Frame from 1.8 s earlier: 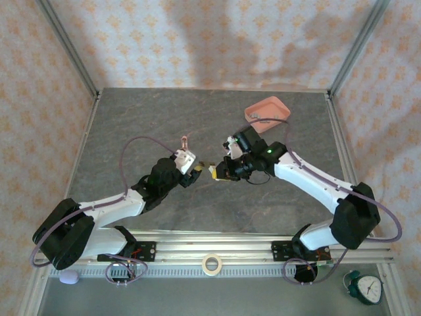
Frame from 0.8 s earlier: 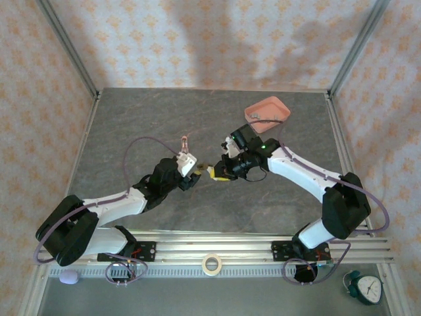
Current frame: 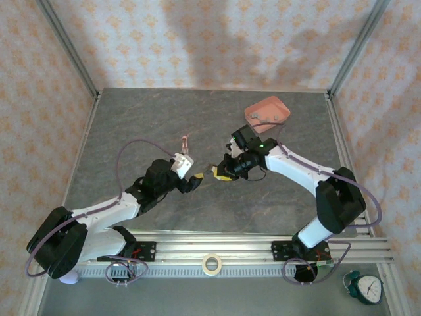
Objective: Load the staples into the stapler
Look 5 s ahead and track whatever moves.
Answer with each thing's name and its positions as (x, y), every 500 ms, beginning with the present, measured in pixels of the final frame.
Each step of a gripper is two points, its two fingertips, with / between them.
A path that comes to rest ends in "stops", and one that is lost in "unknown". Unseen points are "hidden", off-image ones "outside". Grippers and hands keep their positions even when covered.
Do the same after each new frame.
robot's left gripper: (189, 161)/(201, 174) (200, 162)/(209, 176) (208, 163)/(212, 175) (210, 168)/(212, 171) (207, 173)/(209, 174) (212, 173)/(214, 173) stops
robot's right gripper: (218, 176)/(220, 177) (217, 177)/(218, 177) (216, 177)/(217, 178) (216, 172)/(224, 174) (218, 166)/(228, 166) (212, 160)/(222, 160) (208, 159)/(217, 159) (205, 157)/(213, 157) (204, 157)/(215, 157) (205, 158)/(212, 157) (206, 159)/(210, 158)

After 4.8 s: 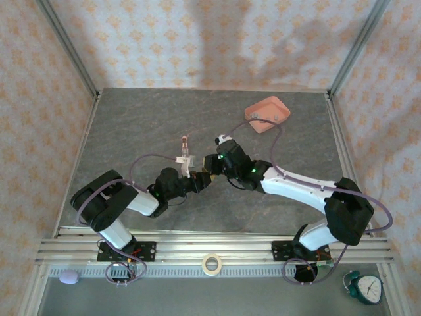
small beige stapler: (205, 169) (210, 164) (216, 159) (209, 155) (203, 152) (200, 149) stops
robot's left gripper: (212, 174)/(214, 174) (208, 171)/(216, 173) (175, 164)/(191, 165) (144, 172)/(166, 170) (144, 175)/(167, 174) (146, 175)/(168, 174) (147, 172)/(170, 172) (155, 165)/(178, 167) (165, 162)/(187, 164) (171, 159)/(192, 161) (172, 158)/(193, 161)
robot's right gripper: (207, 159)/(211, 159) (210, 156)/(214, 155) (213, 148)/(217, 148) (197, 142)/(201, 142) (198, 141)/(202, 141) (196, 140)/(202, 140) (197, 135)/(209, 136) (236, 121)/(248, 123) (248, 121)/(260, 123) (248, 124)/(258, 125) (246, 124)/(255, 125)

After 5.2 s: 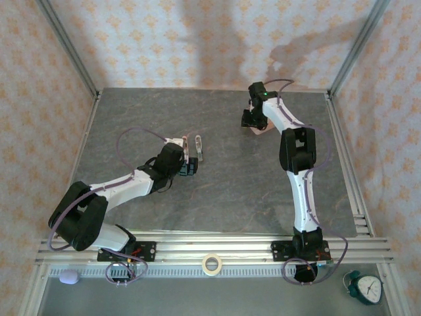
pink plastic tray: (264, 116) (257, 135) (252, 147) (247, 154) stops
silver staple strip: hidden hidden hidden (256, 157) (256, 158) (256, 158) (255, 158) (253, 151) (229, 170) (212, 188) (212, 188)
robot's left gripper: (172, 158)/(193, 161) (168, 159)/(190, 161) (165, 163)/(186, 165) (165, 164)/(186, 166) (168, 165)/(189, 168) (169, 164)/(190, 167) (169, 162)/(190, 165) (166, 160)/(188, 163) (160, 167)/(182, 168) (156, 170)/(178, 170) (155, 171)/(177, 171)
robot's right gripper: (245, 126)/(253, 127) (245, 145)/(253, 145) (232, 168)/(241, 169) (248, 148)/(256, 149) (255, 153)/(261, 154) (254, 156)/(260, 156) (254, 155)/(256, 156) (252, 148)/(255, 148) (222, 167)/(225, 167) (210, 183)/(212, 183) (206, 181)/(215, 180)

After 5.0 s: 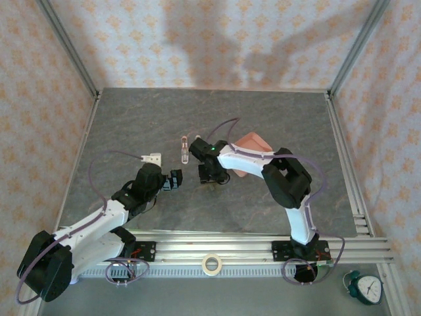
pink plastic tray: (247, 155) (255, 150) stops
robot's left gripper: (155, 171)/(177, 171) (155, 171)/(177, 171) (156, 177)/(178, 176) (155, 191)/(176, 187) (154, 194)/(173, 189) (154, 194)/(173, 189) (154, 193)/(173, 188) (154, 190)/(174, 185) (151, 182)/(172, 179) (150, 179)/(171, 176) (150, 179)/(171, 176)
robot's right gripper: (206, 181)/(215, 180) (223, 170)/(233, 170) (218, 173)/(227, 172) (211, 186)/(218, 185) (209, 185)/(214, 184) (209, 185)/(214, 184) (211, 185)/(213, 184) (205, 164)/(207, 164) (199, 152)/(201, 152) stops

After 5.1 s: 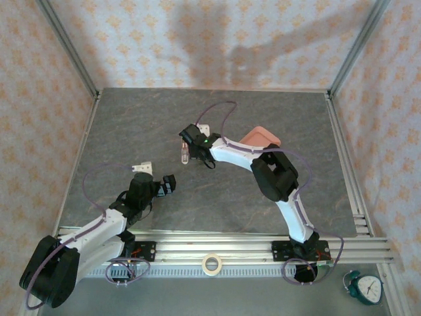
robot's left gripper: (150, 179)/(171, 176) (150, 179)/(171, 176) (150, 178)/(171, 176) (150, 178)/(171, 175) (150, 178)/(171, 175) (150, 178)/(171, 175) (150, 178)/(171, 175) (150, 178)/(171, 175) (149, 178)/(171, 176) (157, 158)/(179, 159) (180, 134)/(199, 138)
robot's right gripper: (199, 150)/(202, 150) (200, 151)/(202, 151) (200, 149)/(202, 149) (199, 150)/(201, 150) (199, 150)/(201, 150) (199, 151)/(201, 151) (199, 152)/(201, 152) (196, 153)/(203, 152) (200, 144)/(207, 144) (211, 151)/(218, 152) (214, 157)/(221, 159)

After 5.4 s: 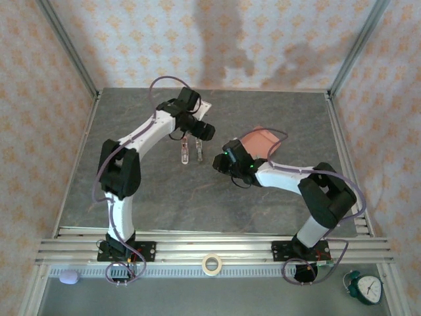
robot's left gripper: (195, 127)/(210, 134) (201, 129)/(213, 137) (201, 134)/(211, 143) (203, 138)/(210, 145) (201, 148)/(208, 154) (199, 145)/(207, 152) (187, 147)/(198, 149) (183, 161)/(193, 158) stops
robot's right gripper: (216, 162)/(222, 164) (217, 163)/(223, 165) (217, 163)/(224, 166) (218, 164)/(224, 166) (218, 165)/(225, 167) (218, 163)/(225, 165) (207, 151)/(213, 154) (200, 146)/(205, 150) (201, 152)/(206, 156) (203, 155)/(207, 158) (201, 156)/(205, 158)

